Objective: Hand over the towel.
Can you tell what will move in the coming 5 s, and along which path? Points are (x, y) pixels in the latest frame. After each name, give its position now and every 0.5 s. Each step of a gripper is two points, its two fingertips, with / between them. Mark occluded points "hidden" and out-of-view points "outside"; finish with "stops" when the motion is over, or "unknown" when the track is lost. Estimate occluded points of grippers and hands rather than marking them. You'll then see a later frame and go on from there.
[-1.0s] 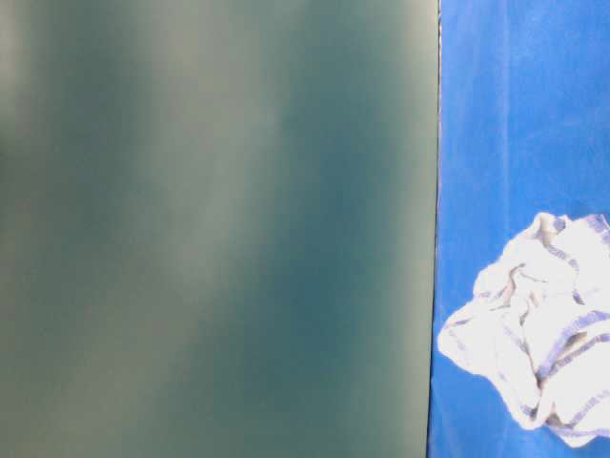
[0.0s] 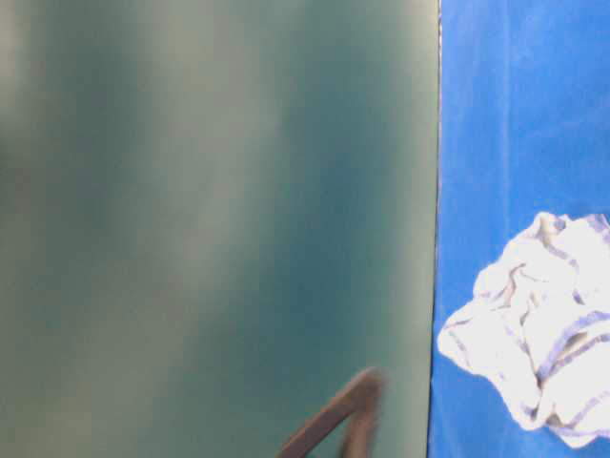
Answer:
white towel with blue stripes: (545, 329) (562, 326) (555, 329) (386, 310) (272, 285) (255, 279) (251, 289) (242, 327) (243, 343) (248, 344) (247, 325)
left gripper: (377, 370)/(372, 375) (553, 313)/(543, 323) (522, 322)/(517, 328) (272, 284)/(268, 294) (127, 279)/(131, 290) (108, 271)/(114, 284) (104, 272)/(110, 284) (98, 271)/(105, 284) (94, 270)/(101, 283) (93, 268)/(101, 283) (94, 265)/(107, 286)
right gripper: outside outside outside outside outside outside (202, 199)/(211, 204) (218, 336)/(216, 323) (229, 380)/(223, 369) (232, 376)/(227, 370) (229, 357)/(225, 351)

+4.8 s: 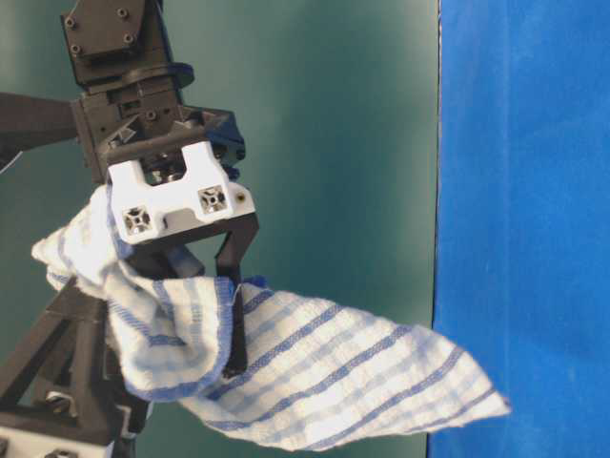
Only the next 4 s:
white towel with blue stripes: (249, 344) (245, 286) (247, 240) (329, 242) (489, 266) (533, 275) (551, 322) (555, 349) (555, 349)
right gripper: (232, 376)/(227, 370) (225, 319)/(221, 313) (228, 275)/(224, 270) (323, 270)/(318, 264) (521, 276)/(515, 270) (601, 260)/(585, 255) (516, 244)/(502, 234) (242, 180)/(249, 171) (176, 147)/(189, 140)

